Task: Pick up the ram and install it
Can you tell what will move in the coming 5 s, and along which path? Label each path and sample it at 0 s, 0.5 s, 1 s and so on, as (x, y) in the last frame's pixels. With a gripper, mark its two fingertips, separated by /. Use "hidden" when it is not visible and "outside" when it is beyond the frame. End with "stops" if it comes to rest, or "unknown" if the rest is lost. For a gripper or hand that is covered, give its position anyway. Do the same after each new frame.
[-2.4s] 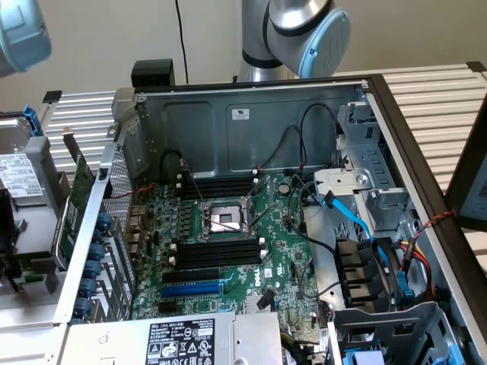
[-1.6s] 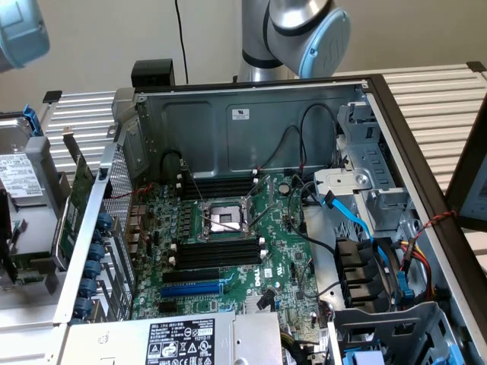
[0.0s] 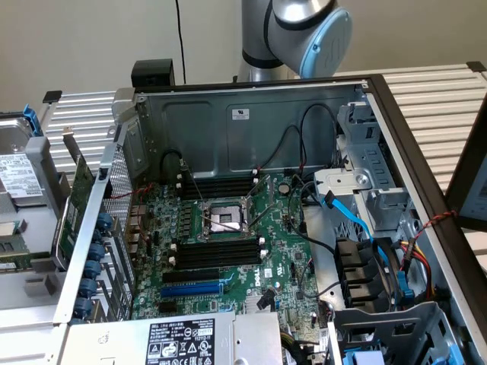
green RAM stick: (2, 246) (2, 235) (2, 223) (2, 210) (2, 194) (2, 179) (2, 172) (2, 166) (2, 161) (8, 158) (25, 156)
black robot gripper: outside outside outside outside outside outside outside outside outside (21, 161)/(24, 155) (40, 159)/(43, 153)

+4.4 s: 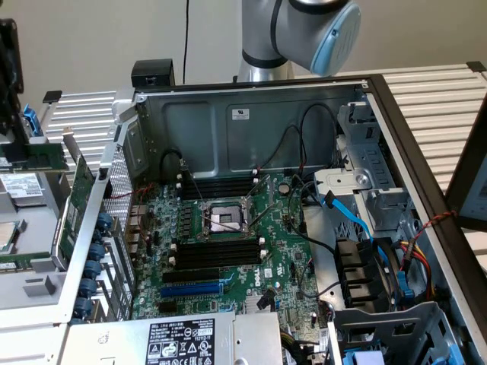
green RAM stick: (5, 158) (22, 156) (37, 155) (52, 154) (69, 152) (88, 151) (107, 149) (125, 147) (141, 144) (156, 139) (170, 133)
black robot gripper: (17, 161)/(21, 155) (37, 159)/(39, 153) (52, 158)/(55, 152) (68, 156)/(70, 150) (86, 154)/(88, 148) (104, 153)/(106, 147) (124, 151)/(125, 145) (142, 150)/(143, 143) (158, 146)/(159, 140) (173, 140)/(173, 134) (186, 134)/(186, 128)

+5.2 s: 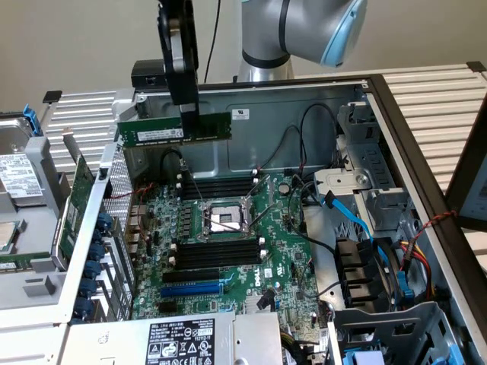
green RAM stick: (176, 130) (187, 125) (194, 119) (199, 114) (200, 110) (202, 106) (204, 103) (204, 104) (204, 107) (205, 110) (205, 115)
black robot gripper: (191, 131)/(191, 125) (202, 125)/(202, 119) (209, 119)/(209, 113) (214, 114)/(214, 108) (215, 110)/(215, 104) (217, 106)/(217, 100) (218, 103)/(218, 97) (219, 104)/(219, 98) (219, 107)/(219, 101) (219, 110)/(219, 104) (220, 115)/(220, 109)

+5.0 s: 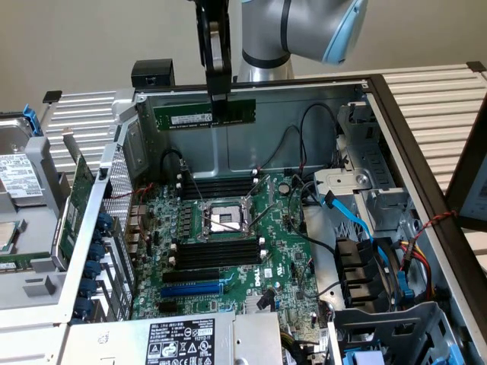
green RAM stick: (205, 115) (206, 122) (207, 129) (208, 137) (209, 144) (209, 151) (210, 157) (210, 162) (211, 167) (212, 172) (213, 177)
black robot gripper: (220, 115)/(220, 109) (220, 122)/(220, 116) (221, 130)/(221, 124) (222, 137)/(222, 132) (222, 144)/(222, 139) (223, 151)/(223, 146) (223, 157)/(223, 152) (224, 162)/(224, 157) (224, 167)/(224, 162) (226, 172)/(226, 166) (227, 177)/(227, 172)

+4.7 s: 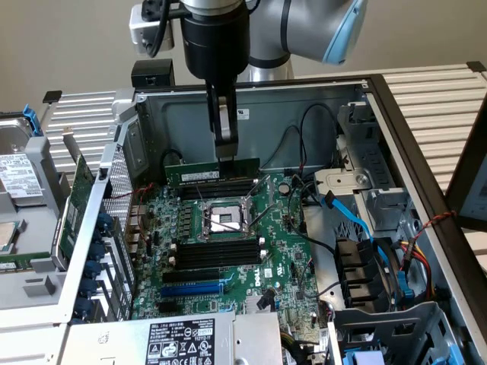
green RAM stick: (213, 173) (214, 179) (214, 185) (215, 189) (215, 195) (216, 200) (216, 205) (217, 209) (216, 212) (216, 215) (216, 217)
black robot gripper: (227, 173)/(227, 168) (227, 179)/(227, 174) (228, 185)/(228, 180) (228, 190)/(228, 185) (228, 195)/(228, 190) (228, 200)/(228, 195) (228, 206)/(228, 200) (228, 210)/(228, 205) (228, 214)/(228, 208) (228, 216)/(228, 211) (228, 219)/(228, 213)

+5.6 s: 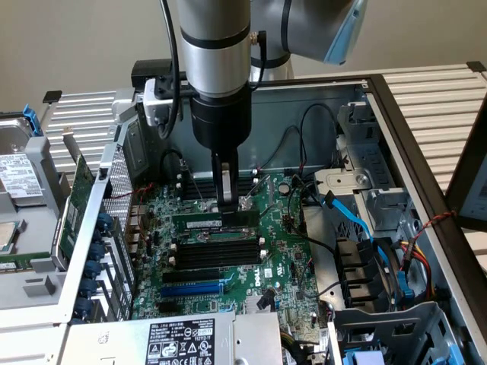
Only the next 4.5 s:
green RAM stick: (216, 221) (217, 224) (217, 227) (217, 229) (217, 231) (217, 232) (217, 234) (217, 235) (217, 236) (217, 239)
black robot gripper: (228, 223)/(228, 217) (229, 226)/(229, 220) (229, 229)/(229, 223) (229, 230)/(229, 225) (229, 232)/(229, 227) (229, 233)/(229, 228) (230, 234)/(230, 229) (230, 236)/(230, 230) (230, 237)/(230, 232) (230, 240)/(230, 235)

